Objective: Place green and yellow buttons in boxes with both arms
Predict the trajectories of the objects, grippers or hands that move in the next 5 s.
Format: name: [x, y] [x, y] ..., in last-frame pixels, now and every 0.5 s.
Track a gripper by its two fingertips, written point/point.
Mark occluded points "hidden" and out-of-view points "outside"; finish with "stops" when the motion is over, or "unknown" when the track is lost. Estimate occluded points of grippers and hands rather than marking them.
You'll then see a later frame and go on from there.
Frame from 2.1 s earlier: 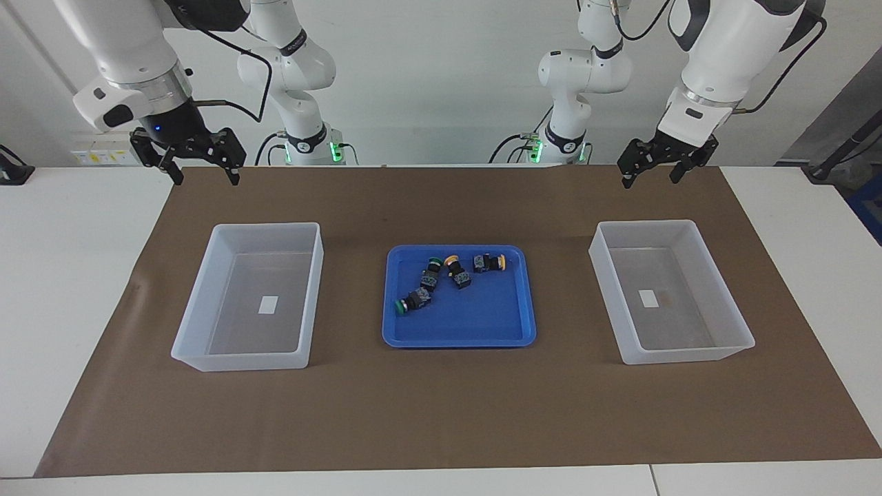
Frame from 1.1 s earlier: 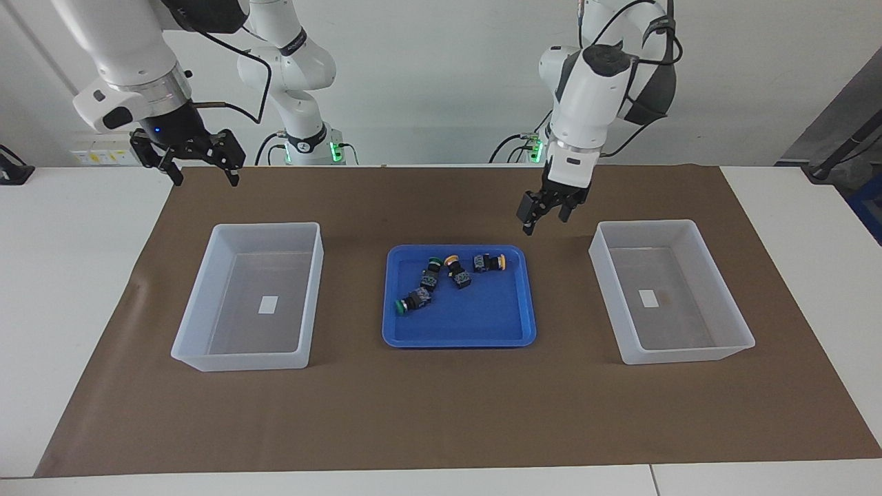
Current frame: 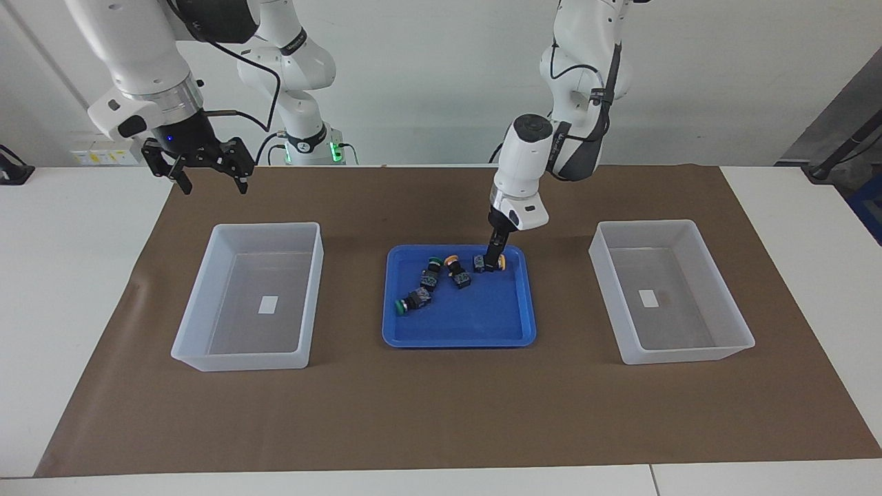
yellow button: [489, 262] [489, 263] [488, 265] [485, 270] [522, 277] [597, 277] [650, 281] [656, 288] [650, 295] [644, 299] [641, 296]
green button: [431, 273] [431, 273] [431, 273] [431, 273] [431, 273] [431, 273] [431, 273] [430, 273] [423, 270] [402, 264] [304, 268]
robot's left gripper: [489, 271]/[498, 247] [483, 282]/[491, 258] [480, 284]/[487, 264] [482, 282]/[486, 270] [516, 292]/[522, 279] [587, 284]/[600, 275] [645, 281]/[662, 278] [640, 291]/[658, 291] [637, 298]/[655, 300] [632, 300]/[655, 302] [650, 277]/[687, 282]
robot's right gripper: [190, 190]/[242, 190] [190, 190]/[242, 190] [190, 190]/[242, 190] [191, 190]/[243, 190] [241, 203]/[288, 209] [367, 250]/[405, 261] [407, 272]/[440, 283] [407, 271]/[441, 278] [416, 275]/[431, 279] [400, 266]/[416, 270] [294, 269]/[312, 271]

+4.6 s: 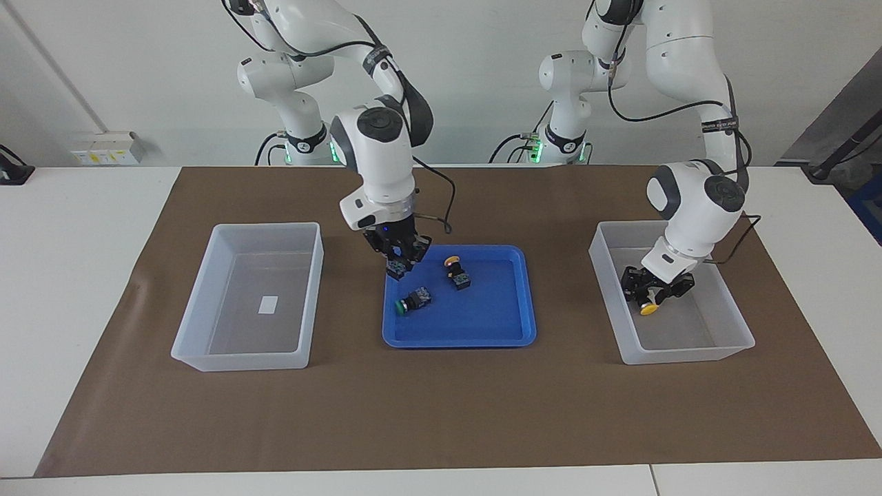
yellow button: [458, 271] [458, 271] [458, 271] [458, 271] [458, 271] [458, 271] [458, 271] [458, 271] [459, 272] [496, 276] [579, 256]
green button: [398, 263] [294, 271] [246, 287] [249, 314] stops
robot's left gripper: [630, 298]/[658, 301] [654, 270]/[692, 275] [590, 257]/[628, 256] [514, 265]/[549, 259] [472, 269]/[501, 262] [447, 276]/[474, 268] [447, 286]/[472, 279] [451, 286]/[467, 281] [454, 285]/[468, 281] [496, 289]/[510, 283] [576, 270]/[592, 266]
robot's right gripper: [390, 264]/[406, 268] [278, 272]/[297, 272] [242, 290]/[259, 289] [241, 317]/[260, 317] [227, 307]/[269, 306] [263, 289]/[305, 293] [308, 278]/[337, 294] [366, 273]/[384, 298] [399, 277]/[410, 306] [412, 280]/[424, 310] [418, 285]/[428, 311]

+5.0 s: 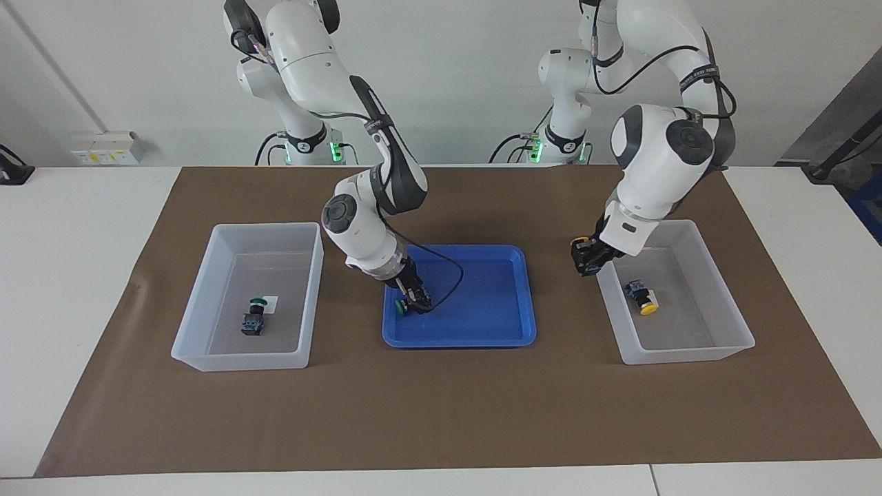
yellow button: [584, 255] [655, 260] [685, 284] [683, 292] [680, 299] stops
green button: [412, 300] [410, 296] [386, 265] [338, 267] [290, 269] [277, 281] stops
robot's left gripper: [580, 270]/[596, 266] [659, 274]/[676, 274] [682, 296]/[698, 295] [681, 306]/[699, 306] [688, 292]/[720, 292] [691, 240]/[730, 241] [667, 203]/[712, 205] [668, 195]/[714, 198] stops
robot's right gripper: [419, 286]/[429, 310] [426, 289]/[431, 302] [398, 256]/[409, 265] [302, 241]/[320, 242] [261, 256]/[279, 254] [268, 275]/[286, 273] [240, 276]/[282, 272] [218, 238]/[265, 240] [177, 177]/[228, 183] stops

